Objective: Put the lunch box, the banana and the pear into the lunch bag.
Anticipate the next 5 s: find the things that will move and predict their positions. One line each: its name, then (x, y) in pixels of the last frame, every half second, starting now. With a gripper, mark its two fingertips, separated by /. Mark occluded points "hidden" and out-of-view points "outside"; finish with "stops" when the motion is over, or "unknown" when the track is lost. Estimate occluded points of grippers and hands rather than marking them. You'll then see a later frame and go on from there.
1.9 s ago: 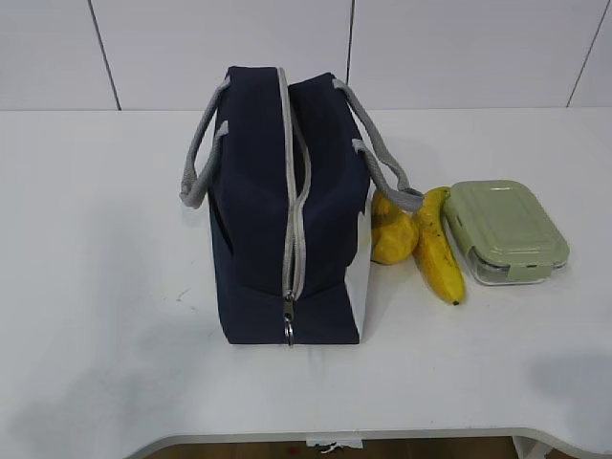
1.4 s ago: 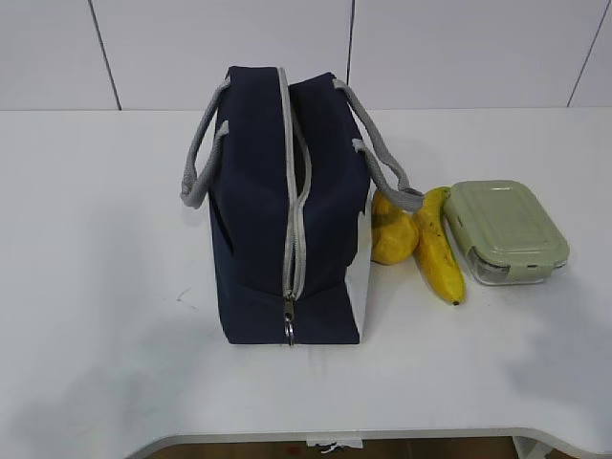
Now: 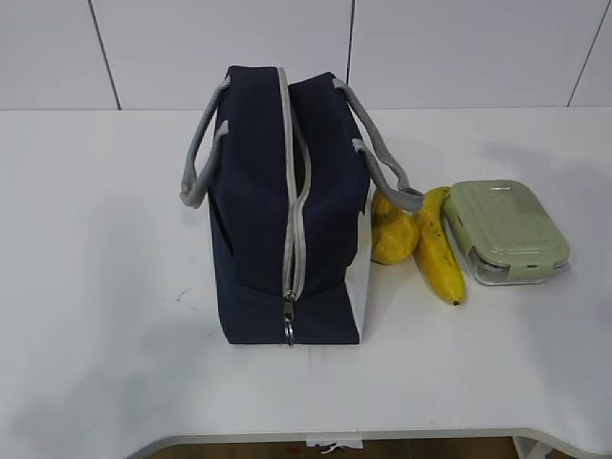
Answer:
lunch box with green lid: (505, 231) (505, 231) (505, 231) (505, 231) (505, 231) (504, 231) (500, 231) (498, 231) (510, 224) (524, 216) (524, 187)
robot's right gripper: outside outside (603, 204)/outside (573, 202)/(596, 228) (554, 204)/(574, 228) (524, 217)/(543, 239) (516, 218)/(533, 238) (517, 217)/(529, 232) (519, 223)/(531, 240) (538, 214)/(555, 233) (563, 170)/(582, 191)

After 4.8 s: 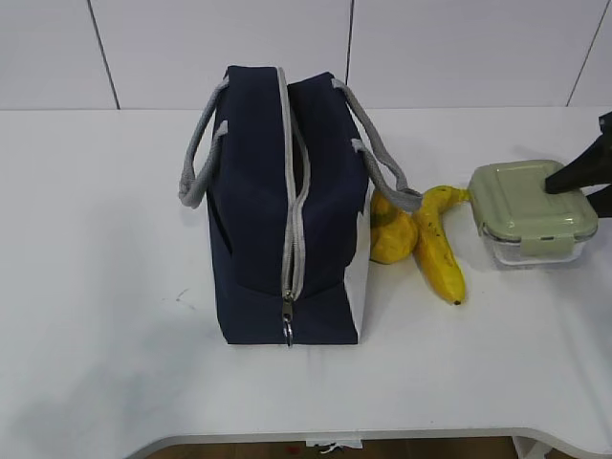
lunch box with green lid: (532, 211) (512, 150) (492, 88) (455, 45) (403, 40) (390, 44) (355, 52) (317, 79) (313, 114) (312, 144) (295, 162)
robot's left gripper: outside outside outside (9, 191)/(34, 162) (95, 87)/(126, 48) (216, 141)/(249, 115) (234, 154)/(236, 153) (234, 157)/(235, 156) (233, 160)/(234, 159) (236, 160)/(237, 159) (248, 150)/(249, 149)
robot's right gripper: (552, 191)/(570, 211) (580, 130)/(600, 153) (539, 59)/(555, 89) outside/(499, 21) outside/(436, 30) outside/(432, 34) (384, 5)/(402, 41) (336, 34)/(357, 66) (346, 103)/(368, 125) (319, 125)/(343, 144) (292, 149)/(316, 164)

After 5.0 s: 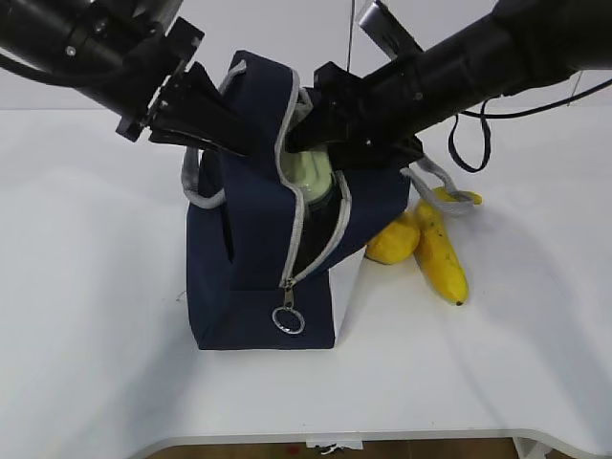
navy lunch bag: (283, 209) (269, 224) (259, 234) (259, 236) stops
lunch box with green lid: (296, 159) (281, 187) (269, 205) (265, 215) (263, 219) (262, 221) stops
robot's left gripper: (248, 149)/(249, 148) (229, 182)/(230, 181) (227, 198)/(228, 198) (225, 200)/(226, 200) (220, 203)/(221, 203) (214, 208)/(215, 207) (205, 214)/(206, 213) (203, 215)/(204, 215) stops
robot's right gripper: (291, 147)/(316, 163) (277, 167)/(300, 183) (266, 198)/(289, 210) (255, 189)/(287, 205) (283, 173)/(322, 183) (338, 130)/(381, 132) (399, 119)/(446, 121) (406, 133)/(452, 138) (418, 187)/(464, 189) (409, 210)/(453, 213) (413, 217)/(439, 219)

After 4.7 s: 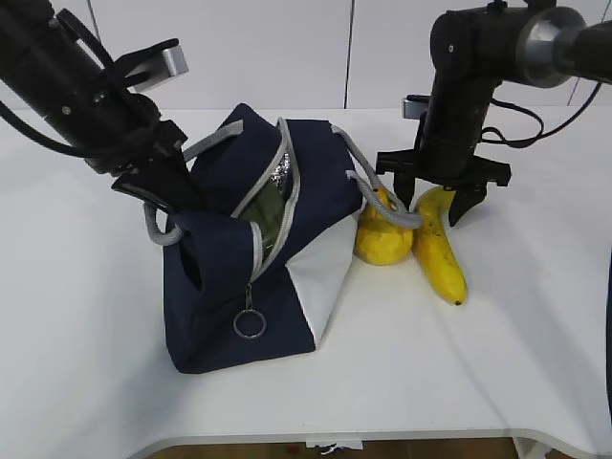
navy lunch bag: (256, 238) (256, 238) (256, 238) (256, 236) (256, 234) (256, 230) (256, 225) (254, 219) (253, 217) stops
yellow banana: (438, 241) (441, 242) (478, 177) (394, 158) (319, 141) (301, 143) (288, 150) (274, 164) (264, 191) (267, 195) (260, 195)
robot's left gripper: (198, 217)/(199, 217) (199, 216)/(200, 216) (198, 217)/(199, 217) (210, 210)/(211, 210) (237, 183)/(238, 182) (239, 180)/(240, 180) (227, 171)/(228, 171) (188, 141)/(189, 141) (191, 137)/(192, 136) (190, 138)/(191, 137) (181, 149)/(182, 149)
robot's right gripper: (407, 216)/(448, 219) (415, 217)/(437, 219) (445, 152)/(469, 149) (360, 62)/(383, 71) (293, 97)/(311, 111) (275, 55)/(293, 72) (256, 57)/(274, 73) (258, 128)/(275, 140) (237, 153)/(265, 166) (274, 113)/(316, 123) (384, 117)/(431, 108)

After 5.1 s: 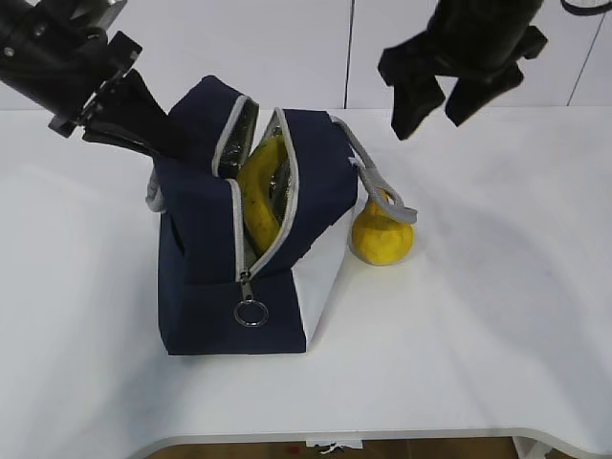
yellow pear: (382, 232) (382, 232) (382, 232) (383, 232) (387, 229) (387, 229) (389, 231) (405, 236) (438, 243) (467, 145) (361, 83)
robot's right gripper: (400, 132)/(447, 120) (434, 174)/(484, 165) (428, 236)/(479, 231) (385, 239)/(431, 239) (365, 189)/(408, 189) (365, 205)/(406, 203) (372, 205)/(398, 204) (398, 225)/(417, 222) (424, 221)/(444, 216) (461, 115)/(485, 111) (375, 48)/(397, 55)

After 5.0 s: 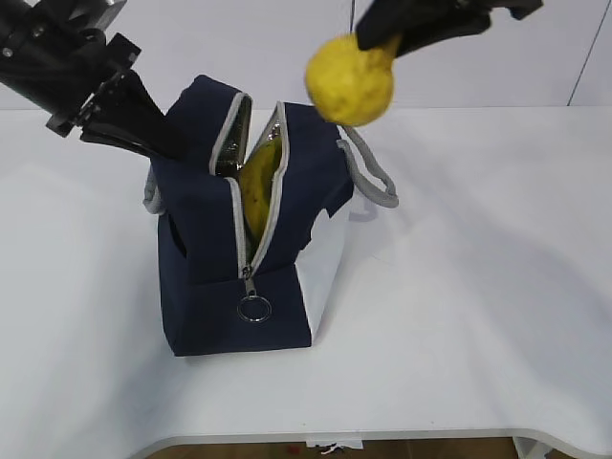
navy lunch bag: (250, 216) (250, 216) (250, 216) (250, 216) (253, 214) (292, 184) (330, 155) (340, 175) (340, 187) (340, 196) (340, 198)
yellow pear: (352, 78) (262, 110) (248, 176) (246, 183) (249, 182) (292, 178) (335, 173) (354, 194) hidden hidden hidden
robot's left gripper: (177, 153)/(177, 152) (177, 153)/(178, 152) (177, 152)/(178, 152) (177, 152)/(178, 152) (177, 152)/(178, 152) (187, 139)/(188, 138) (239, 95)/(240, 94) (275, 110)/(276, 109) (298, 132)/(306, 123) (269, 119)/(288, 91) (210, 137)/(235, 117)
robot's right gripper: (362, 42)/(384, 49) (276, 83)/(294, 93) (249, 120)/(283, 136) (314, 116)/(360, 118) (310, 153)/(354, 155) (331, 128)/(332, 128) (384, 51)/(384, 51) (388, 80)/(388, 80) (363, 91)/(395, 91) (365, 55)/(406, 57) outside

